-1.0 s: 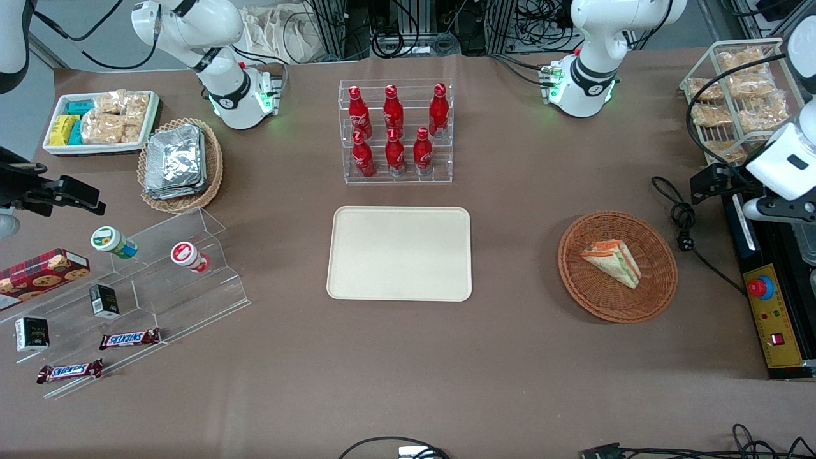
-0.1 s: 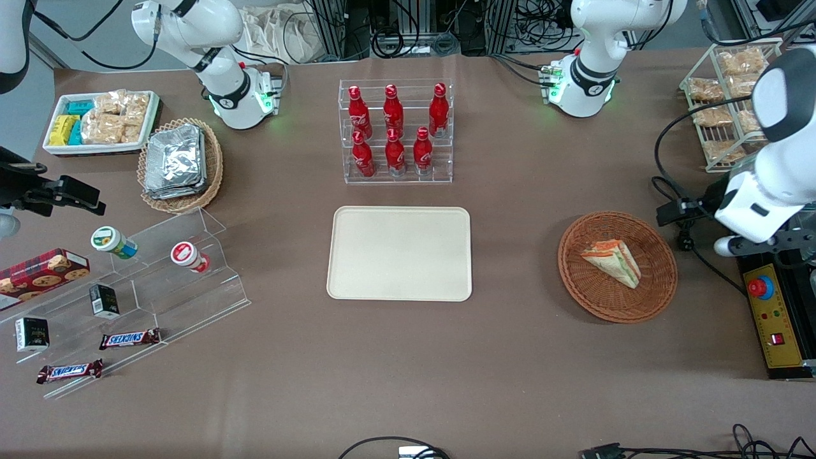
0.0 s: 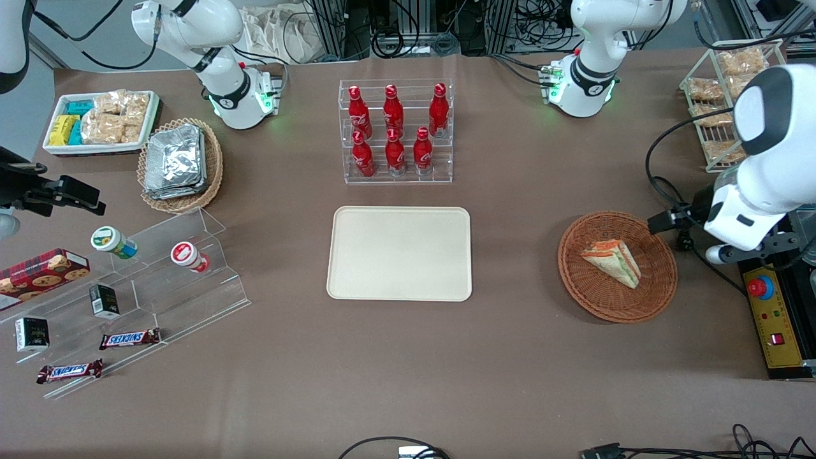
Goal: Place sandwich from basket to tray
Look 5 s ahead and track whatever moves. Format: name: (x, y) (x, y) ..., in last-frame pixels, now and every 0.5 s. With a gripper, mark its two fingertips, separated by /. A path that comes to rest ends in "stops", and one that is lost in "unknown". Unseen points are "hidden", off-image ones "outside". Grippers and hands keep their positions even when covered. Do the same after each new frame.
wrapped triangular sandwich: (613, 261) (613, 261) (613, 261) (613, 262) (613, 264) (619, 259) (563, 244) (459, 246) hidden hidden hidden
gripper: (653, 229)/(696, 219) (634, 251)/(660, 225) (619, 263)/(632, 232) (610, 268)/(620, 237) (609, 270)/(614, 253) (618, 261)/(622, 253) (565, 242)/(572, 236) (452, 228)/(458, 227) (439, 251)/(444, 251) (431, 255)/(452, 253) (451, 258)/(489, 251)

